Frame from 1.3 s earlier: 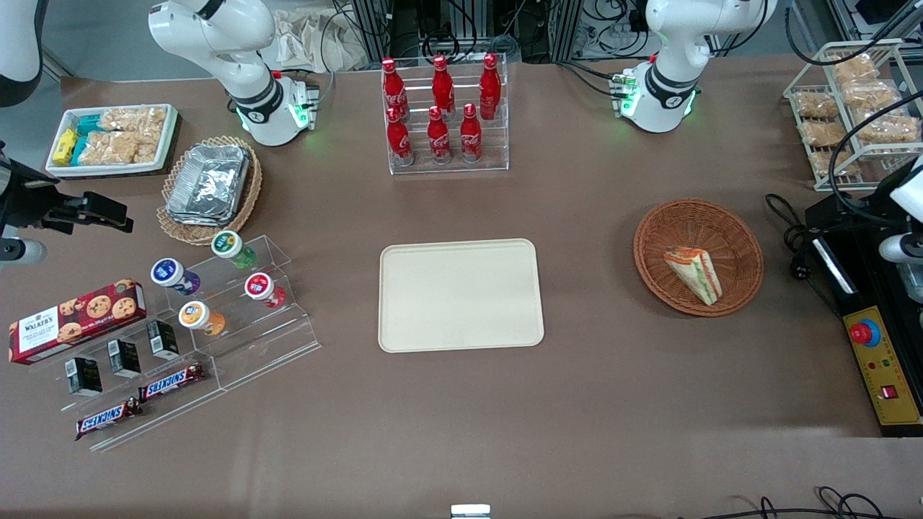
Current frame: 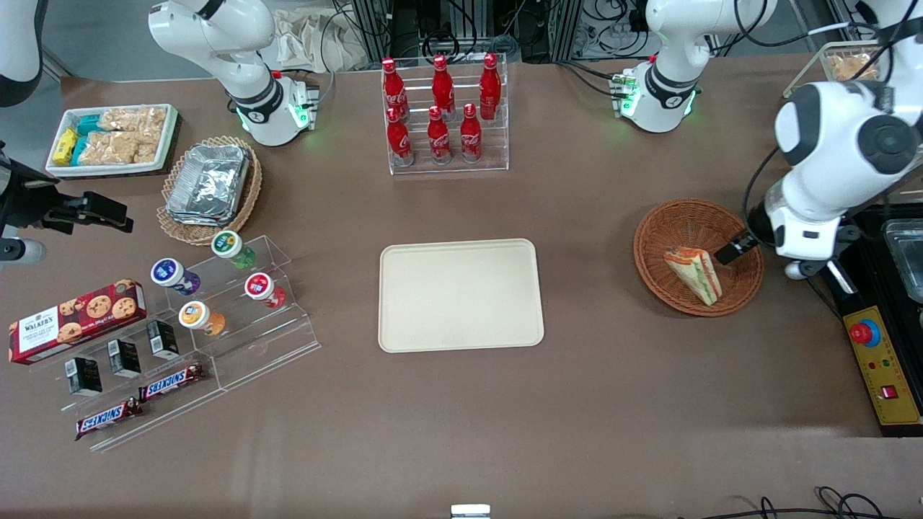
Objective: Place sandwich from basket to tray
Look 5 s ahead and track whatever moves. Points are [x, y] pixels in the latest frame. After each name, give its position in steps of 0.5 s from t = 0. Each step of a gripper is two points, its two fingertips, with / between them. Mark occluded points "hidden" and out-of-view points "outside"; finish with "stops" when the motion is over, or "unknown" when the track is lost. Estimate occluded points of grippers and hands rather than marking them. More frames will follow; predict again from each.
wrapped triangular sandwich: [695, 272] [695, 272] [695, 272] [700, 271] [712, 268] [721, 262] [728, 255] hidden hidden hidden hidden
gripper: [721, 260]/[753, 234] [687, 270]/[716, 245] [680, 275]/[709, 253] [691, 275]/[705, 264] [703, 269]/[710, 265] [755, 259]/[764, 254] [715, 250]/[725, 246] [607, 256]/[618, 256] [538, 274]/[547, 275] [518, 289]/[527, 289] [511, 294]/[520, 295]

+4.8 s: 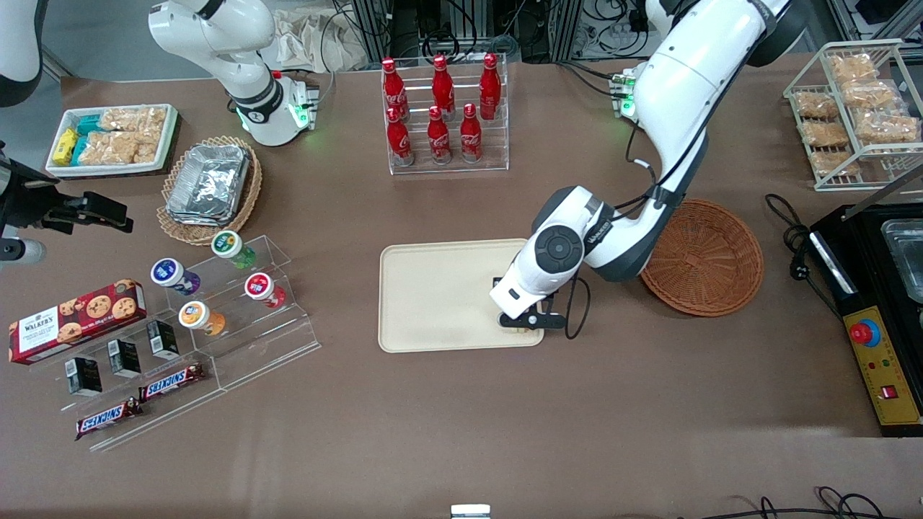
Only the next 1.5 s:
gripper: [514, 295]/[522, 295] [504, 296]/[529, 296] [533, 301]/[576, 297] [625, 284]/[674, 273]

